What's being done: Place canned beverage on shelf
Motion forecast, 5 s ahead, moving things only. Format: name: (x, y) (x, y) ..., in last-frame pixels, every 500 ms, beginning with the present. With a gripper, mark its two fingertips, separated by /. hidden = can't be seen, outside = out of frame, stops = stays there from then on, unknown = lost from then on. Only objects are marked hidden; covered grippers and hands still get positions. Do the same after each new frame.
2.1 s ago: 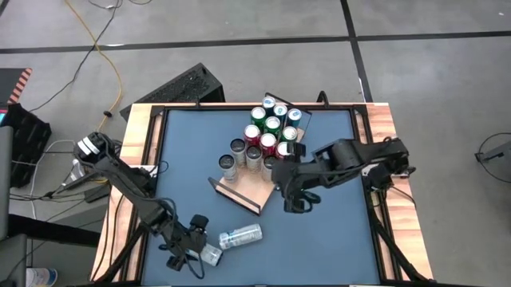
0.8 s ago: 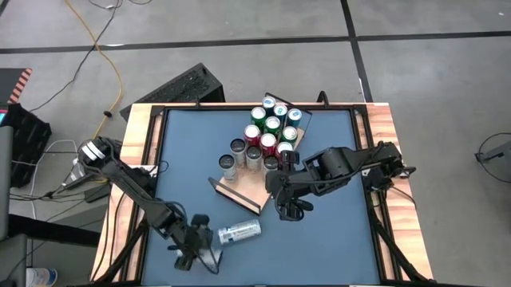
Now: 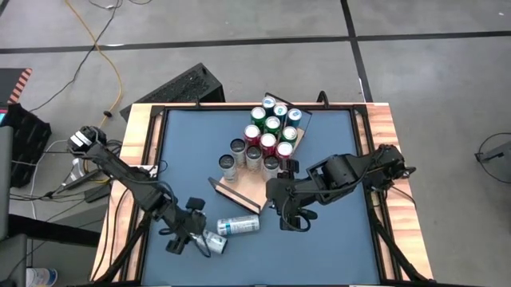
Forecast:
silver beverage can: (209, 241) (209, 241) (212, 233) (212, 210) (216, 193) (219, 176) (222, 160) (221, 145) (219, 133) (220, 128) (220, 127)
robot's left gripper: (201, 230)/(198, 240) (201, 228)/(194, 246) (202, 227)/(201, 240) (204, 212)/(209, 224) (211, 213)/(214, 227) (213, 170)/(223, 183) (214, 155)/(224, 167) (209, 137)/(220, 147) (205, 127)/(216, 136) (206, 122)/(217, 131) (206, 121)/(217, 130)
robot's right gripper: (270, 207)/(271, 190) (271, 207)/(271, 191) (272, 207)/(272, 191) (263, 194)/(270, 180) (252, 197)/(259, 185) (236, 192)/(244, 182) (242, 170)/(247, 157) (239, 165)/(244, 142) (240, 148)/(240, 123) (237, 119)/(248, 97) (236, 128)/(245, 111)

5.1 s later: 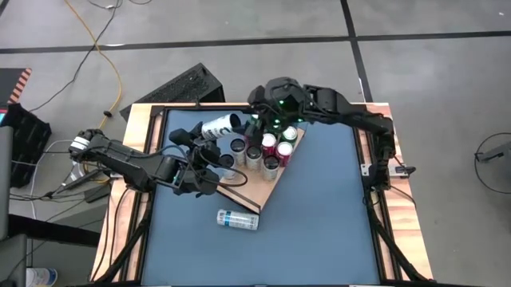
silver beverage can: (220, 127) (221, 127) (221, 127) (221, 127) (228, 138) (230, 153) (247, 157) (252, 162) (254, 168) (250, 172) (243, 171)
robot's left gripper: (206, 121)/(217, 130) (206, 121)/(217, 130) (206, 121)/(217, 130) (206, 121)/(217, 130) (220, 132)/(233, 149) (222, 154)/(227, 175) (214, 180)/(214, 199) (211, 180)/(211, 199) stops
robot's right gripper: (235, 129)/(243, 112) (229, 131)/(237, 115) (226, 131)/(233, 116) (227, 129)/(231, 119) (230, 136)/(233, 125) (240, 142)/(240, 128) (256, 147)/(253, 133) (260, 161)/(255, 147) (262, 175)/(253, 164) (262, 181)/(253, 172) (257, 178)/(247, 170)

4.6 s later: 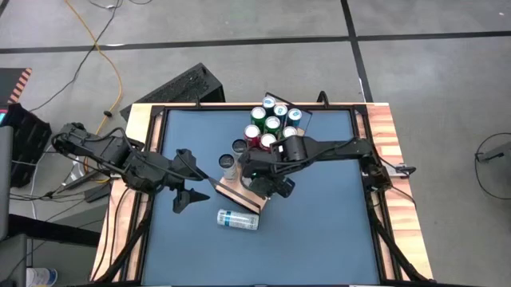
robot's left gripper: (209, 178)/(210, 197) (209, 176)/(211, 195) (209, 176)/(210, 195) (209, 176)/(210, 195) (209, 176)/(210, 195) (209, 170)/(212, 189) (209, 165)/(213, 184) (209, 163)/(214, 181) stops
robot's right gripper: (261, 182)/(251, 174) (255, 180)/(246, 172) (255, 182)/(245, 174) (252, 177)/(242, 165) (253, 182)/(241, 169) (254, 174)/(249, 164) (258, 177)/(258, 177) (257, 181)/(257, 181) (249, 180)/(249, 180) (256, 172)/(256, 172) (251, 167)/(251, 167)

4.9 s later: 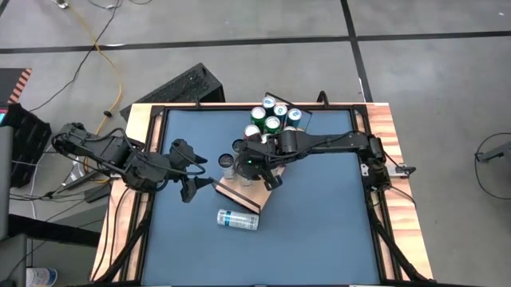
robot's left gripper: (208, 162)/(214, 180) (209, 162)/(215, 180) (209, 162)/(215, 180) (209, 162)/(215, 180) (209, 162)/(215, 180) (209, 162)/(215, 180) (209, 162)/(215, 180) (209, 162)/(214, 180) (209, 165)/(214, 184) (212, 203)/(212, 225) (229, 211)/(226, 232)
robot's right gripper: (253, 166)/(253, 166) (252, 166)/(252, 166) (252, 168)/(252, 168) (250, 167)/(250, 167) (254, 172)/(254, 172) (251, 174)/(251, 174) (252, 177)/(252, 177) (249, 173)/(249, 173) (259, 184)/(259, 184) (272, 234)/(269, 221) (274, 252)/(273, 232)

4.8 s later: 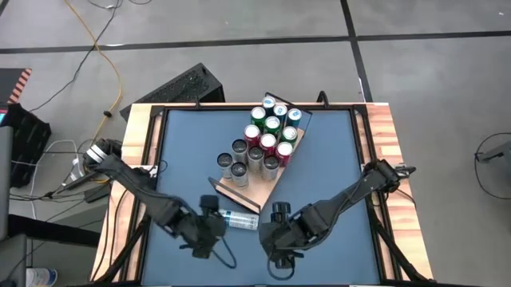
silver can with teal band: (238, 219) (238, 222) (239, 224) (238, 229) (234, 227) (230, 218) (225, 210) (229, 206) (231, 203) stops
robot's left gripper: (221, 216)/(219, 237) (229, 210)/(228, 229) (228, 211)/(227, 230) (224, 223)/(224, 236) (227, 223)/(227, 237) (221, 212)/(222, 228) (219, 203)/(221, 220) (223, 200)/(225, 216) stops
robot's right gripper: (271, 247)/(270, 228) (281, 254)/(279, 234) (284, 254)/(282, 234) (284, 257)/(283, 237) (275, 252)/(276, 231) (259, 247)/(260, 223) (252, 223)/(251, 200) (250, 215)/(247, 192) (251, 207)/(248, 186) (253, 210)/(249, 188) (255, 212)/(252, 190)

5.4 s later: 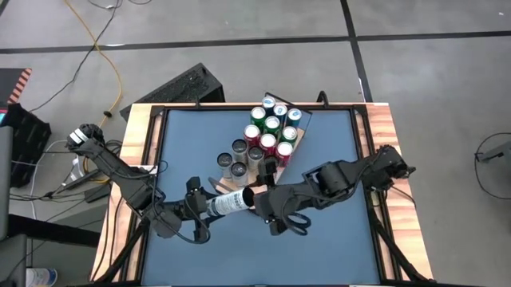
silver can with teal band: (232, 203) (231, 204) (230, 206) (230, 206) (229, 206) (229, 205) (230, 203) (230, 202) (229, 205) (235, 203) (243, 199)
robot's right gripper: (250, 209)/(247, 187) (248, 212)/(243, 191) (248, 213)/(242, 192) (246, 213)/(242, 192) (246, 216)/(240, 195) (246, 219)/(239, 193) (247, 215)/(243, 189) (249, 209)/(245, 183) (245, 217)/(238, 192) (242, 213)/(238, 196) (244, 212)/(240, 198)

